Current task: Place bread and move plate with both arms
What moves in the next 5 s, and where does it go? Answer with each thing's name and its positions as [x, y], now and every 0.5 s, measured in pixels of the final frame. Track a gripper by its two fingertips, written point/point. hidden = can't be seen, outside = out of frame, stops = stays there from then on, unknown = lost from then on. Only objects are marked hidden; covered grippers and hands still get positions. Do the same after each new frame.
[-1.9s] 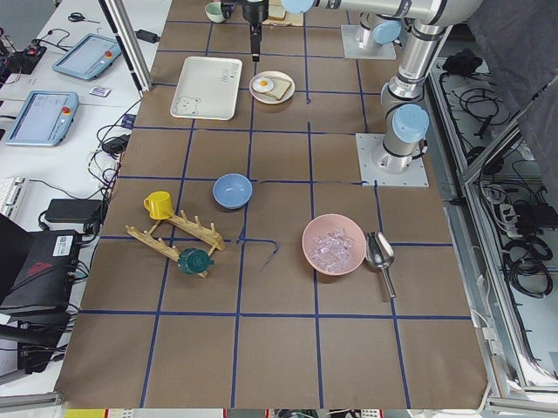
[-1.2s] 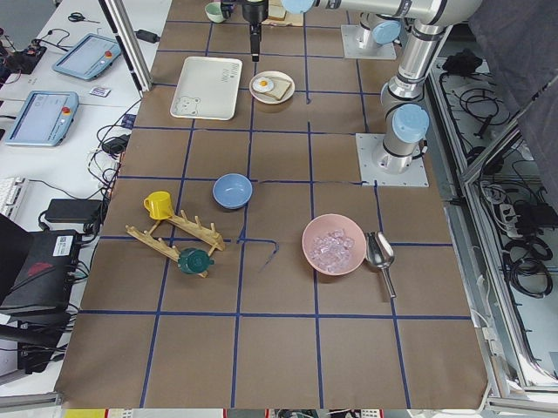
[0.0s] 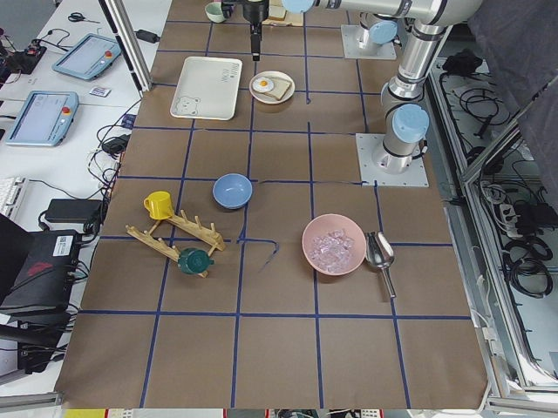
robot's right gripper: outside outside outside outside outside [264, 7]/[266, 2] [268, 11]/[270, 5] [269, 10]/[271, 5] [270, 11]/[271, 7] [272, 10]/[272, 8] [272, 6]/[272, 5]

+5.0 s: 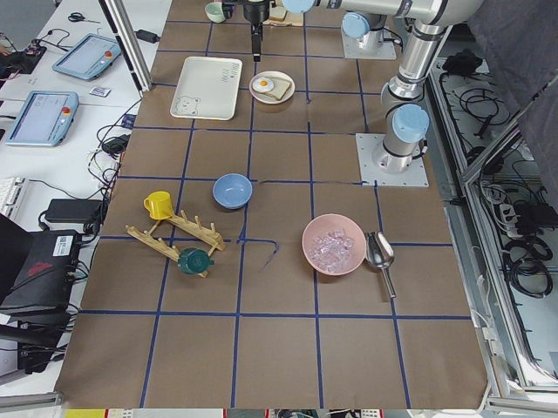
bread slice: [276, 12] [274, 10] [273, 8] [271, 20] [268, 32] [268, 45] [271, 58] [274, 72] [275, 81] stops
robot's right gripper: [272, 6]/[272, 5] [271, 4]/[271, 4] outside outside [258, 3]/[258, 2] [272, 38]/[272, 38] [275, 62]/[275, 62] [277, 68]/[277, 68] stops

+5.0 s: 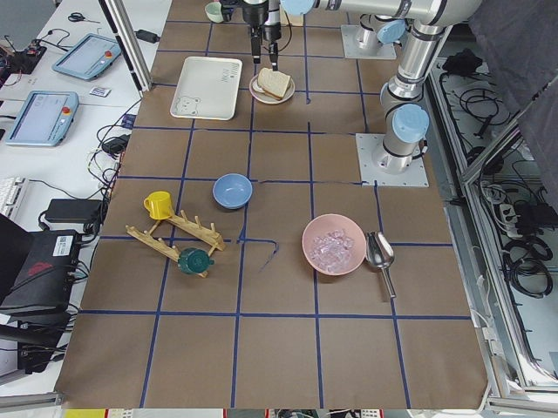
bread slice: [274, 83] [273, 85] [273, 86] [273, 86] [273, 86] [273, 86] [273, 86] [273, 86] [270, 83] [265, 80] [252, 80]
round cream plate with bread and egg: [272, 87] [272, 87] [272, 87] [272, 87] [272, 87] [272, 87] [272, 87] [272, 87] [269, 85] [264, 82] [251, 82]
robot's left gripper: [257, 64]/[257, 46] [256, 63]/[255, 45] [255, 63]/[255, 45] [256, 80]/[255, 62] [262, 106]/[262, 88] [267, 113]/[266, 96] [270, 115]/[270, 99] [272, 111]/[272, 101] [272, 106]/[272, 105] [267, 101]/[267, 100] [243, 97]/[242, 96]
robot's right gripper: [275, 71]/[275, 71] [275, 72]/[275, 71] [261, 60]/[263, 54] [250, 8]/outside outside outside outside stops

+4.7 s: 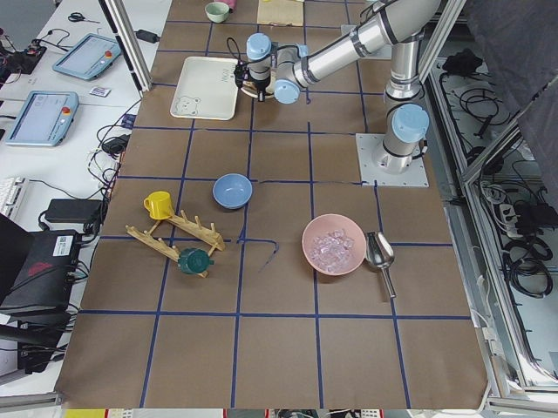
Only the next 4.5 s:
bread slice: [263, 78] [247, 80] [230, 83] [214, 84] stops
round cream plate with bread and egg: [262, 81] [246, 82] [229, 84] [214, 85] stops
robot's left gripper: [261, 99]/[261, 98] [232, 98]/[232, 97] [213, 106]/[213, 105] [216, 104]/[215, 103] [214, 104]/[213, 93] [222, 87]/[219, 67] [253, 66]/[249, 46] [269, 62]/[266, 43] [270, 64]/[271, 47] [271, 65]/[271, 47]

